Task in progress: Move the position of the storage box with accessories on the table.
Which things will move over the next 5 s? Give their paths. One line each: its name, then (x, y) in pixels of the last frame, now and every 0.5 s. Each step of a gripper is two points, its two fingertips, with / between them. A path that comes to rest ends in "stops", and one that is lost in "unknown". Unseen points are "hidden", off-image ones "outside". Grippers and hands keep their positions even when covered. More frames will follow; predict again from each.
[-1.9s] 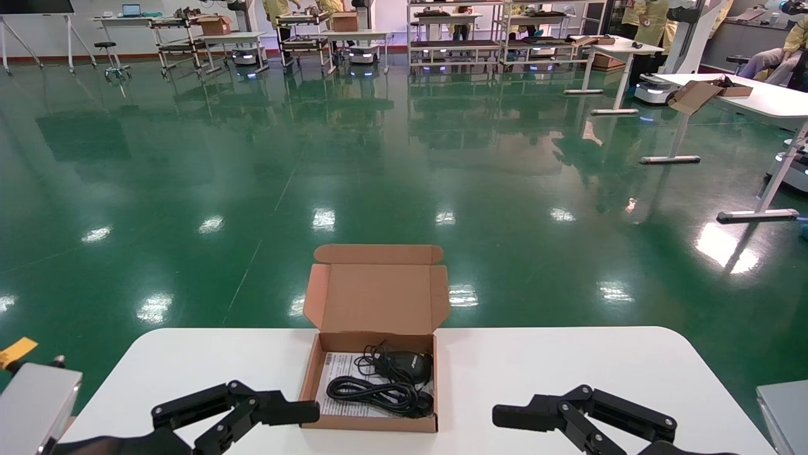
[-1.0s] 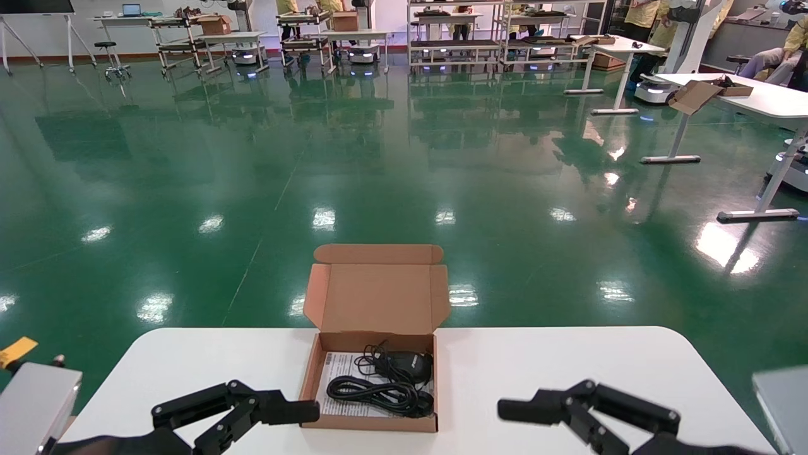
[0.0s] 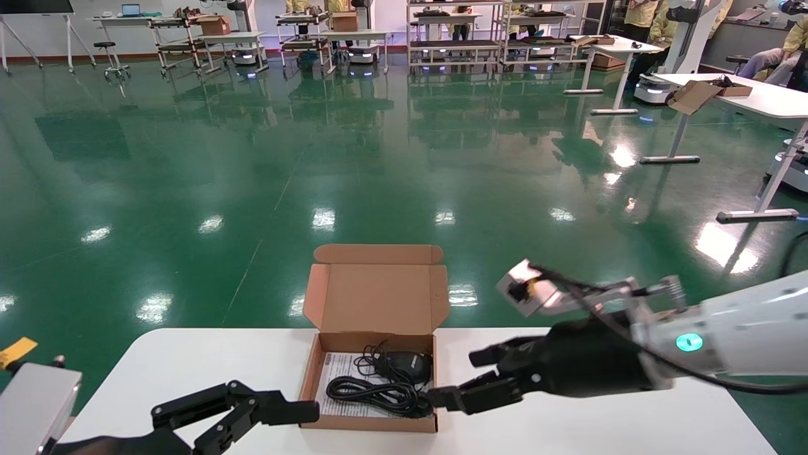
open cardboard box with accessories: (375, 343) (375, 343) (375, 343) (375, 343) (375, 343) (375, 343) (375, 343) (375, 343) (375, 343) (373, 349) (388, 322)
robot's right gripper: (437, 400)/(467, 366) (437, 418)/(469, 388) (434, 402)/(472, 392) (426, 376)/(467, 377) (428, 374)/(468, 379) (426, 382)/(466, 385) (418, 386)/(458, 386) (421, 393)/(457, 391) (429, 399)/(452, 397) (441, 397)/(448, 396) (454, 375)/(457, 375)

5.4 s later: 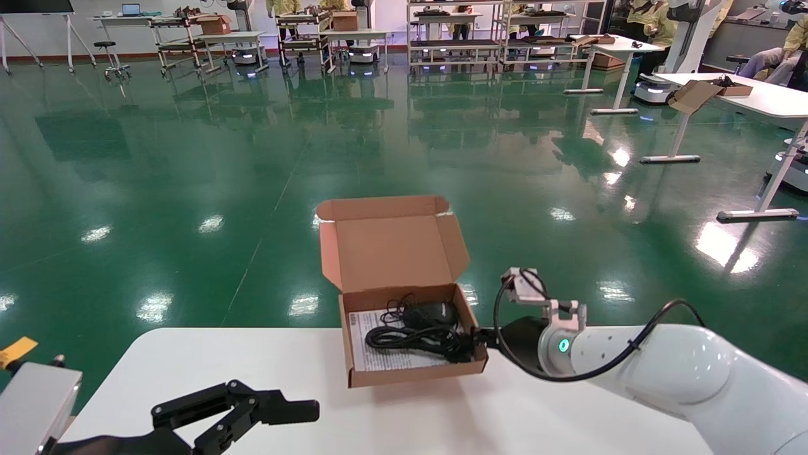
open cardboard box with accessories: (403, 294) (456, 266) (509, 237) (570, 236) (643, 277) (643, 305) (644, 334) (647, 358) (654, 366) (660, 371) (661, 372)
robot's right gripper: (471, 334)/(473, 334) (512, 296)/(515, 296) (587, 267)/(589, 267) (664, 261)/(667, 261) (731, 302)/(734, 302) (737, 354)/(740, 354) (735, 386)/(738, 386) (752, 403)/(755, 402) (766, 412)/(769, 412) (764, 416)/(768, 416) (763, 417)/(774, 415)

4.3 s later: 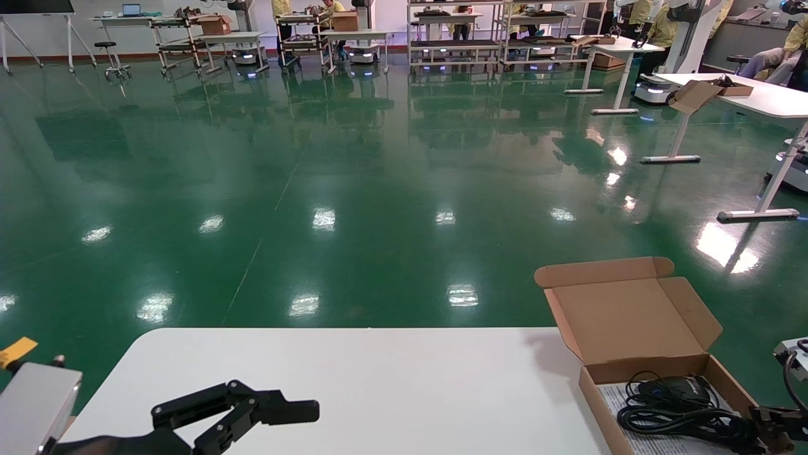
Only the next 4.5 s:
robot's right gripper: (764, 415)/(767, 415) (766, 417)/(772, 416) (756, 410)/(780, 407) (739, 375)/(786, 373) (705, 293)/(759, 299) (664, 200)/(698, 226) (639, 176)/(664, 207) (625, 190)/(651, 217) (568, 229)/(593, 243) (530, 288)/(551, 276)

